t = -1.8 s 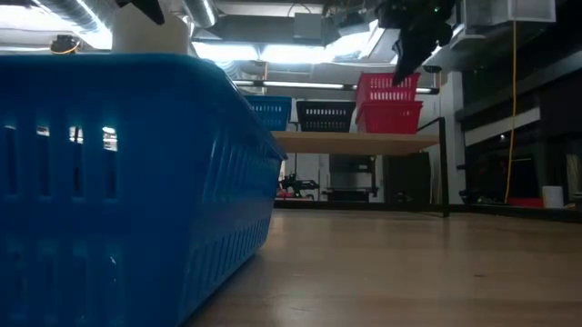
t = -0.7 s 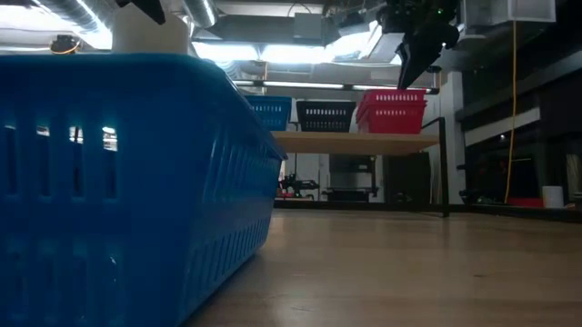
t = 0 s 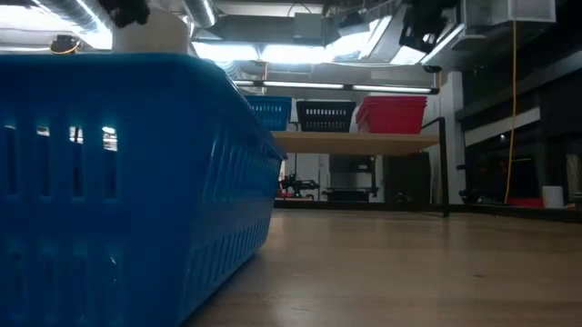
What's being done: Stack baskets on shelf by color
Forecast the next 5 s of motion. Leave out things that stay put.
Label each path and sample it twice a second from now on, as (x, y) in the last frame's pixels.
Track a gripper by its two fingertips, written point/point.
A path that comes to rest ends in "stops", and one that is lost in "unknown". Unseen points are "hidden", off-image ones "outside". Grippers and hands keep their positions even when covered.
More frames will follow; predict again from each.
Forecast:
black plastic basket: hidden hidden (236, 199) (240, 199) (242, 199) (242, 199) (268, 200) (303, 203) (350, 201) (402, 203) (415, 196)
blue plastic basket: (125, 186) (125, 186) (124, 186) (124, 186) (124, 186) (124, 186) (123, 180) (123, 173) stops
robot's left gripper: (148, 17)/(144, 10) outside (204, 185)/(201, 185) (270, 138)/(268, 137) (205, 171)/(202, 172) (267, 144)/(267, 144) (217, 191)/(217, 191) (312, 142)/(312, 142) (213, 198)/(213, 198) (306, 160)/(306, 160) (205, 62)/(205, 62)
robot's right gripper: (420, 19)/(415, 37) (542, 86)/(527, 104) (576, 114)/(560, 131) outside outside outside outside outside outside (562, 68)/(542, 91) (445, 135)/(430, 139)

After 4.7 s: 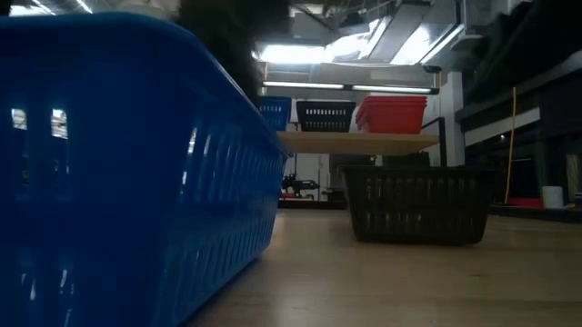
black plastic basket: (416, 204) (415, 190) (414, 175) (383, 127) (333, 58) (322, 80) (325, 88) (327, 94) (327, 99) (326, 103) (326, 107)
robot's left gripper: (258, 128)/(258, 128) (190, 39)/(190, 39) (161, 47)/(161, 47) (139, 99)/(139, 99) (139, 115)/(139, 115) stops
robot's right gripper: (495, 90)/(479, 104) (451, 177)/(436, 177) (446, 223)/(445, 222) (386, 74)/(386, 74) (329, 39)/(329, 39) (332, 83)/(332, 83) (333, 94)/(333, 94) (333, 97)/(333, 97) (333, 96)/(333, 98) (318, 54)/(318, 57) (320, 99)/(322, 97)

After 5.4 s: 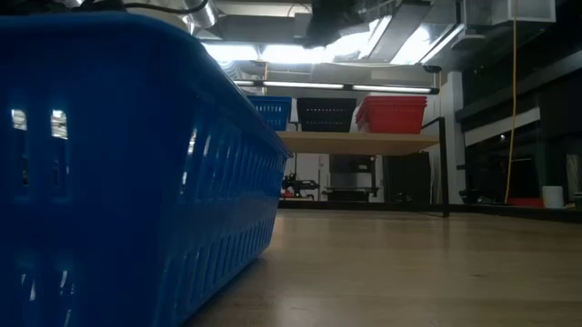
blue plastic basket: (123, 173) (123, 173) (123, 173) (123, 173) (123, 173) (123, 195) (282, 23) (280, 69) (266, 85) (262, 94) (264, 98)
robot's left gripper: (142, 113)/(142, 113) (176, 54)/(176, 54) (130, 69)/(129, 67) outside outside outside outside (271, 60)/(271, 60) (253, 79)/(253, 79) (254, 78)/(254, 78) (252, 93)/(252, 93)
robot's right gripper: (306, 55)/(308, 55) outside/(425, 6) outside outside outside outside outside outside (509, 94)/(506, 94) (466, 67)/(467, 66) (450, 71)/(453, 70)

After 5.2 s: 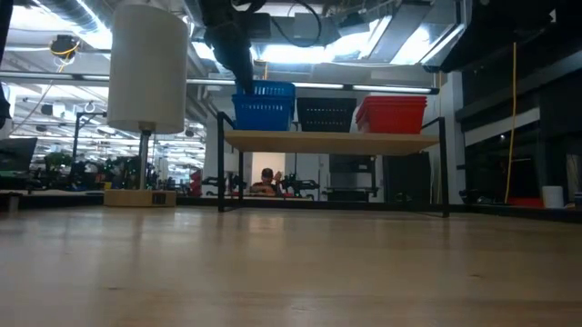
robot's left gripper: (253, 93)/(253, 93) (254, 93)/(254, 92) (265, 67)/(264, 66) (281, 51)/(281, 50) (246, 31)/(246, 28) (190, 25)/(188, 21) (181, 87)/(180, 84) (165, 100)/(165, 98) (161, 110)/(160, 108) (161, 110)/(160, 108) (159, 115)/(158, 113)
robot's right gripper: (446, 73)/(449, 73) (448, 78)/(451, 77) (453, 82)/(456, 81) (446, 86)/(449, 85) (373, 37)/(376, 37) (310, 42)/(312, 43) (309, 96)/(310, 98) (315, 107)/(315, 108) (340, 111)/(340, 113) (345, 111)/(345, 113) (345, 111)/(345, 113)

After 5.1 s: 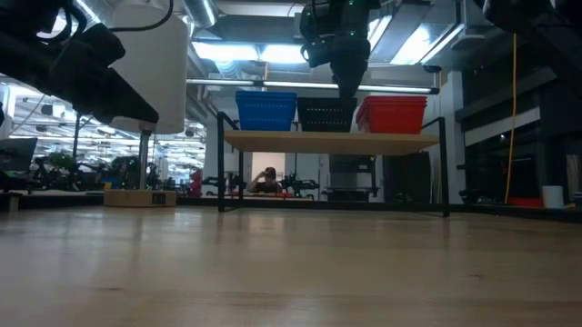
robot's left gripper: (158, 116)/(157, 114) (158, 116)/(157, 114) (155, 118)/(154, 117) (148, 106)/(147, 105) (150, 112)/(148, 111) stops
robot's right gripper: (345, 111)/(345, 113) (346, 112)/(346, 114) (349, 100)/(349, 102) (346, 95)/(345, 97) (346, 96)/(345, 98) (347, 97)/(347, 97) (347, 98)/(347, 98) (352, 105)/(352, 105) (355, 87)/(355, 87) (340, 105)/(340, 105) (336, 102)/(336, 102)

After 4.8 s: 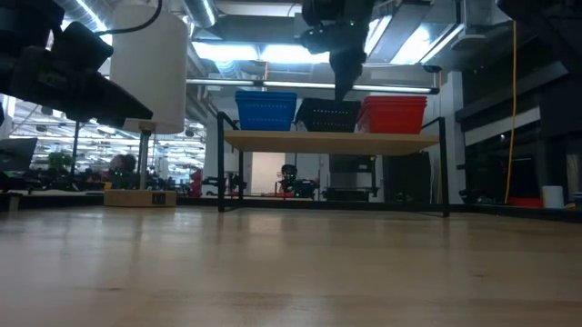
robot's right gripper: (339, 104)/(339, 104) (333, 102)/(333, 102) (317, 75)/(317, 75) (303, 97)/(303, 97) (303, 109)/(303, 109) (306, 99)/(306, 99) (321, 28)/(321, 28) (366, 74)/(366, 74) (470, 71)/(470, 72) (518, 21)/(518, 21) (502, 35)/(502, 36)

